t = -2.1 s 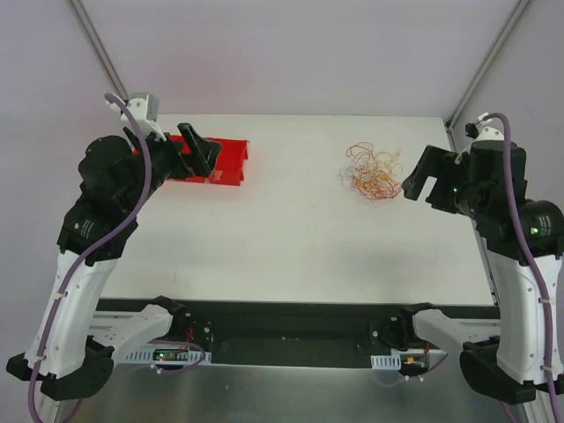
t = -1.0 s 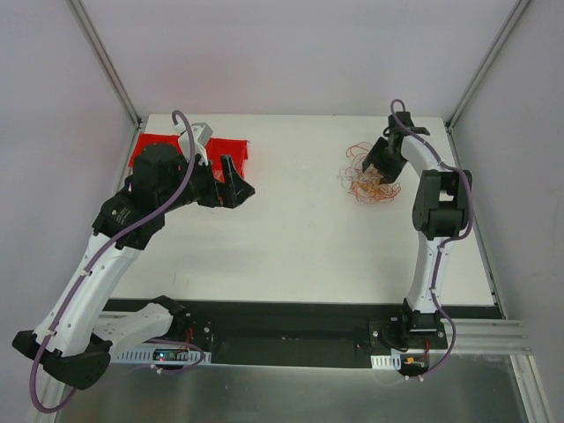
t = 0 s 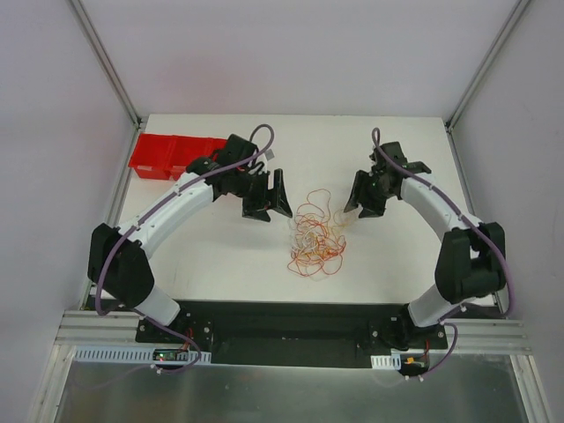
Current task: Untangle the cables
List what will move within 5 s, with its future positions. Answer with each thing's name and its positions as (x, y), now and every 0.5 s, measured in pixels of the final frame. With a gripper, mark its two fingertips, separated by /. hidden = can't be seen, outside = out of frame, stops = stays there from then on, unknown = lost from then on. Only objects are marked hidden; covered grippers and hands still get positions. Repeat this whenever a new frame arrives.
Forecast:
yellow cable: (321, 235) (321, 235) (321, 235) (322, 233) (323, 224) (324, 214) (330, 193) (336, 172) (336, 168) (331, 172) (325, 180)
robot's left gripper: (272, 219)/(292, 214) (287, 222)/(306, 220) (277, 231)/(297, 229) (280, 224)/(298, 223) (300, 184)/(319, 186) (327, 166)/(340, 168) (333, 182)/(341, 182) (334, 170)/(336, 170) (326, 165)/(338, 172) (325, 123)/(336, 135) (345, 127)/(345, 127)
robot's right gripper: (345, 211)/(358, 216) (348, 213)/(358, 217) (341, 217)/(347, 219) (346, 206)/(346, 206) (339, 157)/(339, 157) (334, 131)/(334, 131) (360, 66)/(360, 66) (366, 61)/(366, 61) (364, 53)/(364, 53) (353, 62)/(353, 62) (335, 87)/(336, 89)

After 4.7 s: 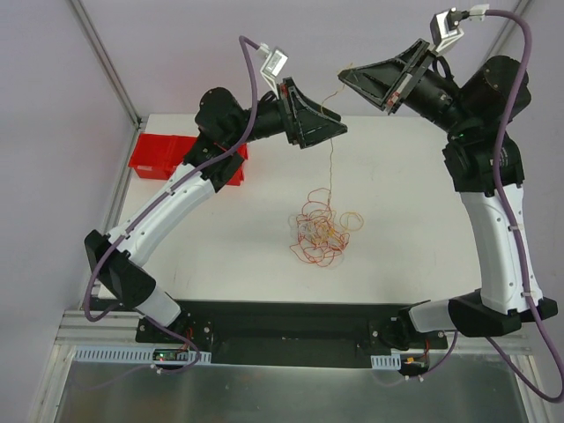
yellow cable: (329, 174) (321, 184) (315, 178) (308, 162) (291, 133) (206, 160) (212, 202) (230, 240) (225, 242) (232, 226) (234, 239)
robot's left gripper: (341, 116)/(346, 124) (335, 130)/(336, 131) (317, 124)/(317, 124) (314, 105)/(315, 106) (297, 70)/(297, 71) (175, 39)/(176, 40) (218, 136)/(219, 136) (195, 187)/(196, 187) (222, 196)/(223, 196) (224, 161)/(225, 161) (227, 191)/(228, 191)
robot's right gripper: (341, 73)/(341, 73) (326, 122)/(335, 129) (332, 218)/(351, 216) (305, 218)/(322, 214) (305, 210)/(312, 209) (348, 227)/(356, 229) (349, 223)/(358, 224) (343, 225)/(352, 226) (334, 223)/(344, 223) (331, 226)/(343, 225) (294, 236)/(307, 230)

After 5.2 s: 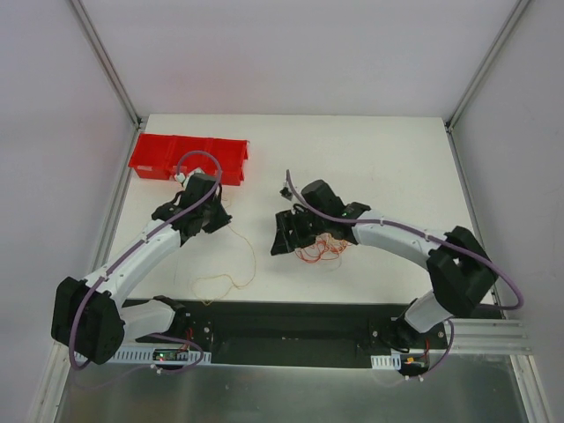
yellow cable: (235, 256) (233, 253) (235, 246) (246, 226) (248, 231) (244, 229) (238, 222) (225, 217) (218, 180) (217, 146) (221, 155)
robot's left gripper: (228, 219)/(229, 219) (235, 211)/(236, 211) (232, 203)/(233, 202) (225, 239)/(245, 222) (228, 210)/(251, 211) (248, 205)/(270, 216) (257, 206)/(265, 209) (256, 202)/(257, 202) (223, 130)/(225, 130) (217, 99)/(219, 99) (234, 136)/(235, 136)
robot's right gripper: (271, 252)/(284, 247) (250, 253)/(261, 247) (263, 224)/(263, 224) (264, 198)/(264, 198) (262, 208)/(262, 208) (260, 201)/(260, 201) (264, 200)/(264, 200) (264, 189)/(281, 196) (331, 176)/(347, 185) (334, 167)/(350, 178) (340, 165)/(356, 177)

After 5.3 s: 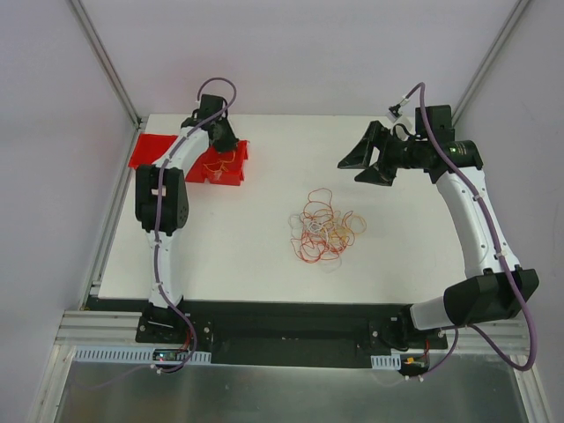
red-orange cable: (325, 233) (325, 233) (325, 233) (325, 233) (325, 233) (327, 224) (331, 208) (341, 187) (361, 159) (381, 141) (380, 133)
robot's left gripper: (236, 148)/(236, 148) (231, 155)/(236, 152) (220, 150)/(235, 140) (252, 192)/(270, 190) (262, 239)/(279, 240) (260, 239)/(278, 239) (294, 189)/(311, 197) (348, 190)/(356, 197) (341, 204)/(348, 207) (324, 213)/(329, 213) (311, 211)/(319, 210)
robot's right gripper: (340, 166)/(356, 177) (338, 166)/(354, 179) (334, 169)/(349, 181) (331, 201)/(350, 207) (334, 217)/(351, 226) (349, 209)/(349, 209) (343, 169)/(343, 169) (342, 144)/(342, 144) (407, 82)/(407, 82) (453, 41)/(453, 41) (445, 17)/(445, 17)

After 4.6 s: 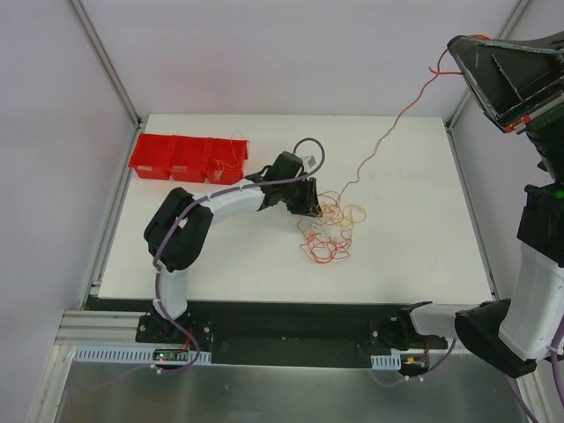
red-orange cable: (386, 136) (378, 132) (362, 125) (345, 142) (325, 172) (321, 179) (321, 174) (301, 154) (253, 107) (225, 140) (219, 157)
robot's left gripper: (317, 214)/(323, 214) (305, 204)/(315, 204) (319, 173)/(337, 188) (337, 168)/(338, 169) (320, 153)/(321, 153) (323, 145)/(324, 145) (326, 141)/(327, 141) (321, 129)/(322, 129) (219, 57)/(221, 57) (222, 113)/(223, 113) (207, 109)/(209, 109)
robot's right gripper: (454, 34)/(454, 34) (430, 17)/(430, 17) (407, 9)/(407, 9) (388, 27)/(388, 27) (324, 155)/(334, 159) (324, 217)/(339, 215) (320, 205)/(332, 206) (327, 212)/(327, 212) (355, 236)/(355, 236) (354, 237)/(361, 239) (353, 223)/(375, 227)

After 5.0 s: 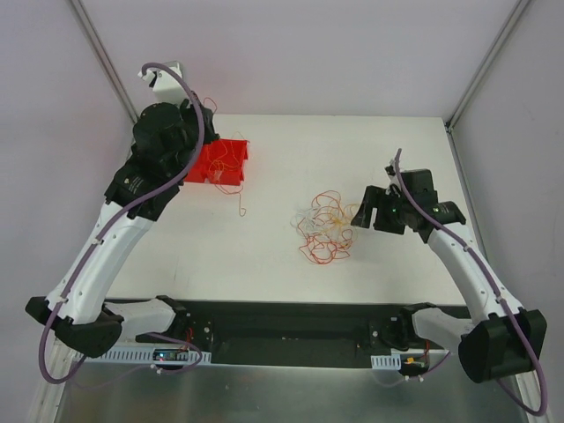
red-orange cable: (220, 159) (193, 129) (182, 129) (184, 137) (185, 145) (183, 140) (177, 133) (177, 135) (181, 143) (183, 150) (184, 156)
robot's left gripper: (208, 110)/(210, 109) (182, 87)/(183, 86) (171, 76)/(173, 75) (169, 91)/(171, 91) (170, 108)/(171, 107) (164, 93)/(165, 93) (155, 79)/(157, 78) (158, 90)/(159, 89) (182, 130)/(183, 129) (192, 150)/(193, 149) (185, 157)/(197, 148)

